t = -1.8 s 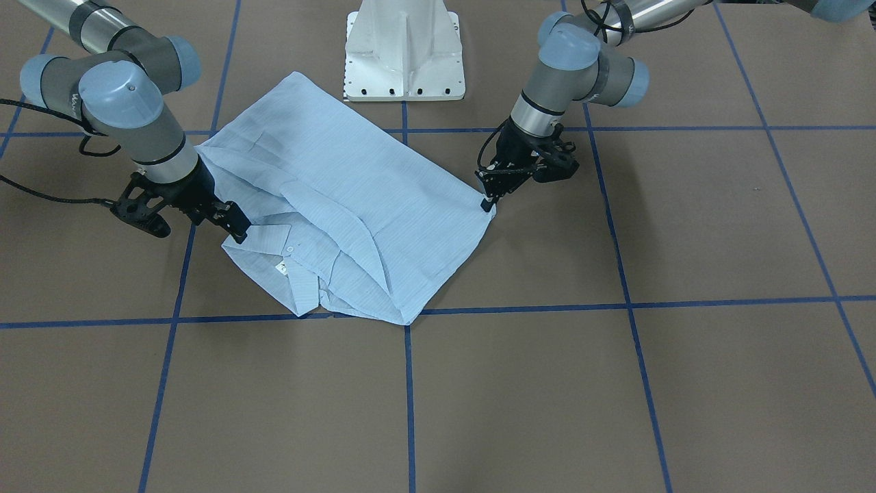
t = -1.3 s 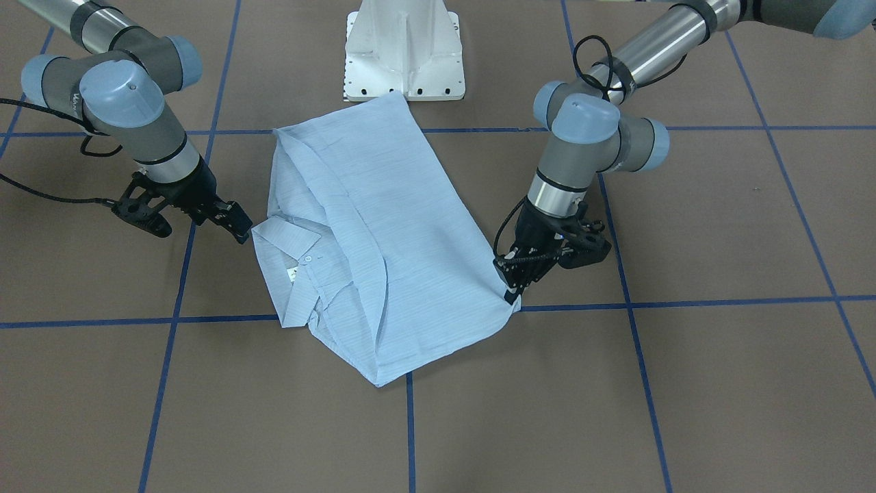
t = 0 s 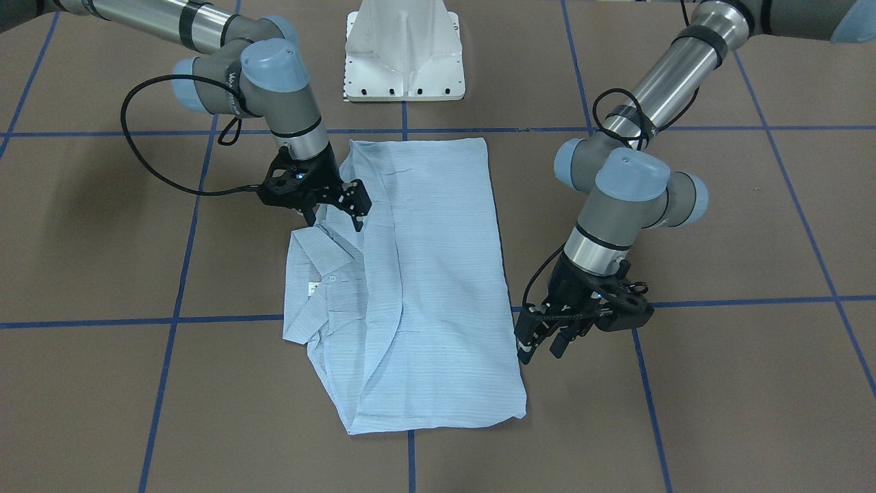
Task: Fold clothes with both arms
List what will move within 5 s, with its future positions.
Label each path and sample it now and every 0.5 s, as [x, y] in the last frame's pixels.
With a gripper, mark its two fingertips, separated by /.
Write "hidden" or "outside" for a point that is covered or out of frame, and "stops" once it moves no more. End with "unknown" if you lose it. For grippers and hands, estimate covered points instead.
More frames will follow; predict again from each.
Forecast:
robot's left gripper: [552, 360]/[521, 365] [578, 340]/[547, 342] [584, 339]/[553, 342] [584, 339]/[553, 341] [584, 339]/[553, 341] [584, 339]/[554, 341] [585, 339]/[555, 342] [587, 335]/[557, 336] [593, 330]/[562, 331] stops
robot's right gripper: [355, 231]/[312, 226] [373, 202]/[328, 213] [380, 169]/[339, 187] [376, 151]/[338, 170] [369, 153]/[331, 171] [341, 158]/[302, 176] [273, 140]/[231, 157] [327, 175]/[284, 191] [362, 192]/[319, 208] [374, 190]/[333, 207] [369, 187]/[328, 202]

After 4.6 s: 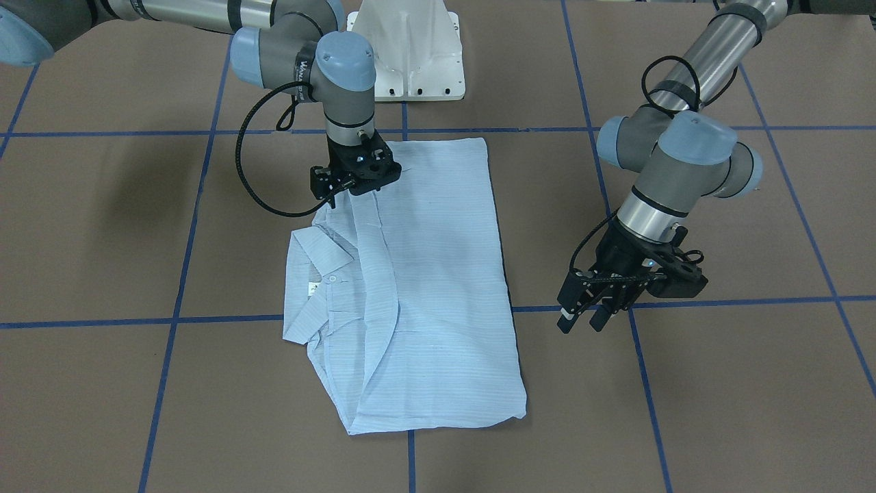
robot's left gripper: [593, 329]/[563, 331] [593, 329]/[563, 331] [593, 329]/[563, 331] [592, 329]/[562, 330] [595, 322]/[565, 323] [606, 307]/[577, 307] [608, 305]/[579, 305] stops
robot's right gripper: [374, 189]/[333, 205] [367, 187]/[327, 203] [350, 186]/[309, 201] [315, 183]/[273, 200] [314, 193]/[271, 211] [373, 217]/[330, 236] [381, 230]/[339, 247] [374, 231]/[332, 247] [357, 234]/[316, 249] [284, 237]/[240, 255] [276, 224]/[227, 239]

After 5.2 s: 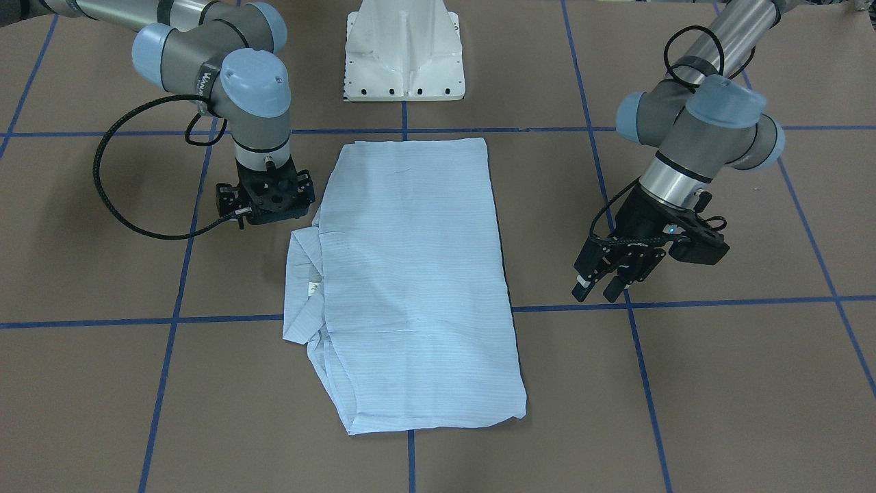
robot's left gripper: [606, 301]/[577, 300] [608, 300]/[579, 299] [612, 300]/[583, 300] [612, 300]/[583, 300] [611, 300]/[583, 300] [612, 300]/[583, 300] [613, 300]/[585, 300] [615, 300]/[587, 299] [615, 293]/[588, 293] [585, 251]/[562, 253] [520, 174]/[499, 180]
robot's right gripper: [292, 217]/[243, 227] [368, 183]/[327, 173] [380, 174]/[352, 154] [380, 169]/[357, 147] [376, 162]/[353, 139] [372, 158]/[352, 138] [368, 156]/[356, 143] [366, 156]/[358, 147] [362, 151]/[362, 151] stops

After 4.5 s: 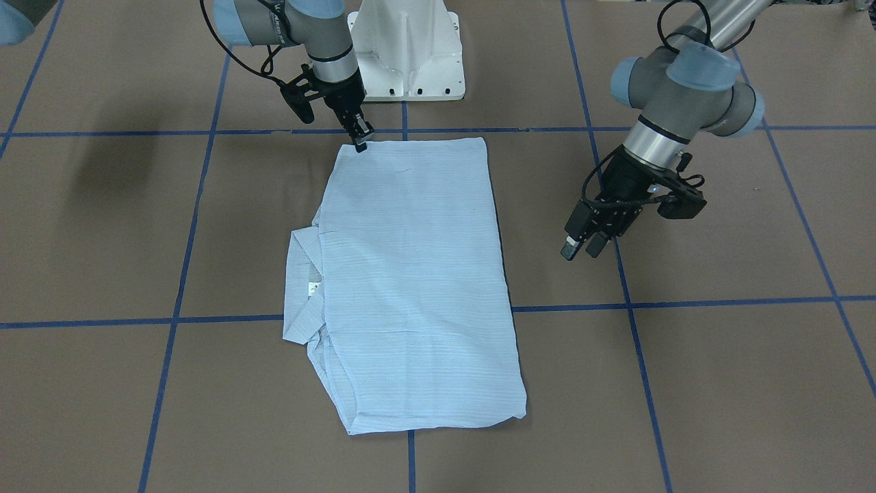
light blue collared shirt: [409, 288] [409, 288] [409, 288] [409, 288] [409, 287] [409, 283] [408, 280] [406, 274] [404, 268] [406, 288] [409, 311]
robot's left gripper: [589, 258]/[566, 260] [526, 180]/[505, 185] [495, 148]/[475, 154] [493, 148]/[473, 155] [489, 147]/[472, 153] [482, 147]/[475, 150] [474, 141]/[474, 141] [463, 102]/[463, 102] [464, 113]/[464, 113] [481, 204]/[480, 204] [500, 307]/[500, 307]
robot's right gripper: [361, 150]/[361, 150] [361, 149]/[361, 149] [363, 148]/[363, 148] [363, 147]/[363, 147] [363, 147]/[363, 147] [363, 147]/[362, 147] [364, 144]/[363, 144] [349, 122]/[349, 121] [340, 145]/[339, 145] [340, 229]/[339, 229] [362, 330]/[362, 330]

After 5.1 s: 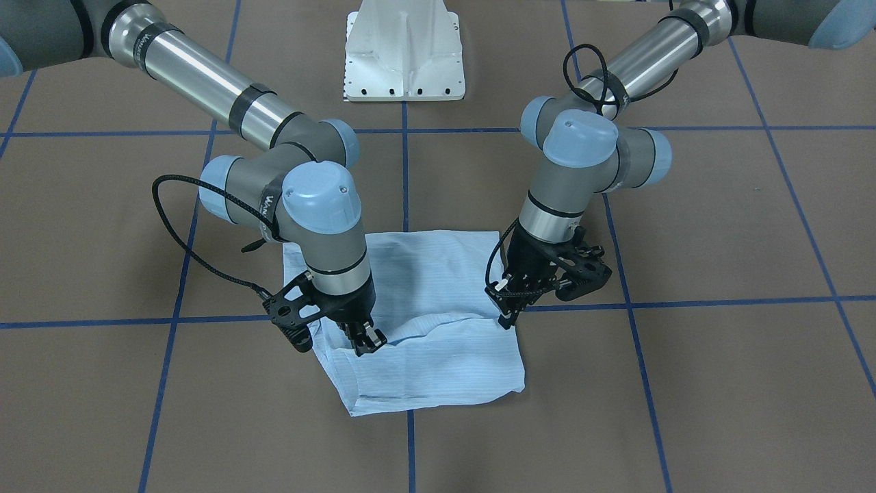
robot's left gripper: [505, 326]/[505, 326] [511, 353]/[511, 353] [511, 361]/[511, 361] [535, 367]/[513, 375] [573, 367]/[547, 371] [675, 341]/[645, 336] [835, 301]/[795, 287] outside/[827, 225] outside/[824, 199] [871, 183]/[816, 165] [865, 176]/[812, 157]
robot's right gripper: [361, 350]/[361, 349] [355, 376]/[355, 375] [356, 381]/[355, 381] [355, 400]/[329, 379] [274, 420]/[230, 394] [103, 401]/[44, 399] outside outside outside outside outside

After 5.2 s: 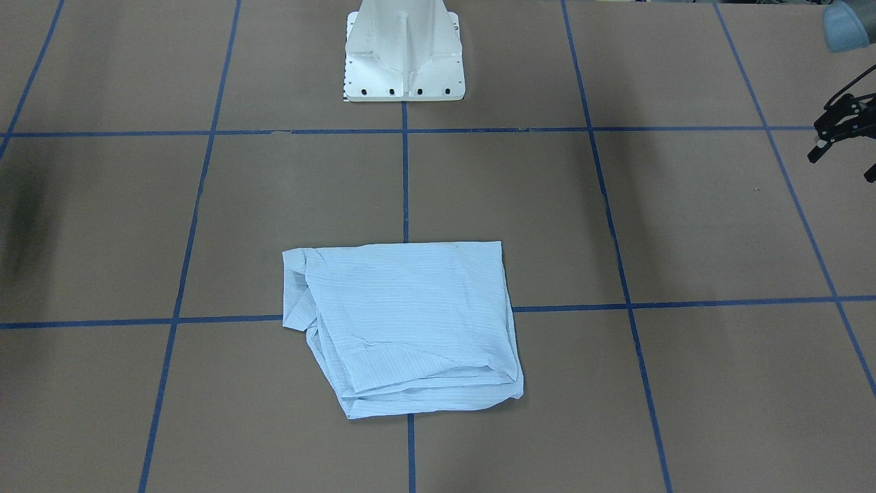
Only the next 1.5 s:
robot's left gripper: [864, 180]/[811, 162] outside/[829, 167] outside/[871, 167] outside

